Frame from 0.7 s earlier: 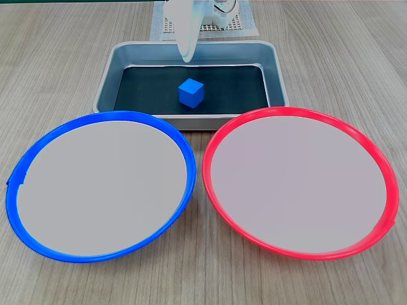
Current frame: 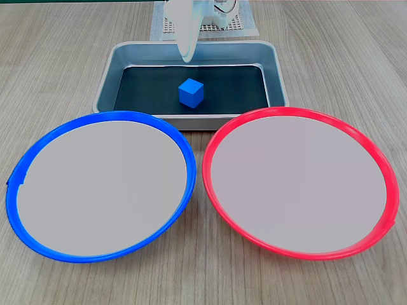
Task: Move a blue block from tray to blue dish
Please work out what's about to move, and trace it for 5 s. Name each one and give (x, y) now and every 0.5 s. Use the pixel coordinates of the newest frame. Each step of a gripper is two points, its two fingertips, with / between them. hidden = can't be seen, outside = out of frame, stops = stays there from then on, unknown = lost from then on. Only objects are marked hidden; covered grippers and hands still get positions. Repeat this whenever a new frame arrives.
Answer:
blue block: (191, 93) (191, 93) (191, 93) (191, 93) (198, 97) (199, 98) (196, 93) (186, 71) (142, 171) (110, 201) (105, 201)
white robot gripper: (185, 56)/(187, 61) (189, 56)/(190, 61) (182, 72)/(189, 67) (169, 97)/(186, 76) (181, 110)/(195, 87) (198, 113)/(198, 89) (198, 101)/(195, 88) (185, 72)/(186, 66) (127, 136)/(134, 116) (155, 62)/(160, 58) (191, 55)/(193, 58)

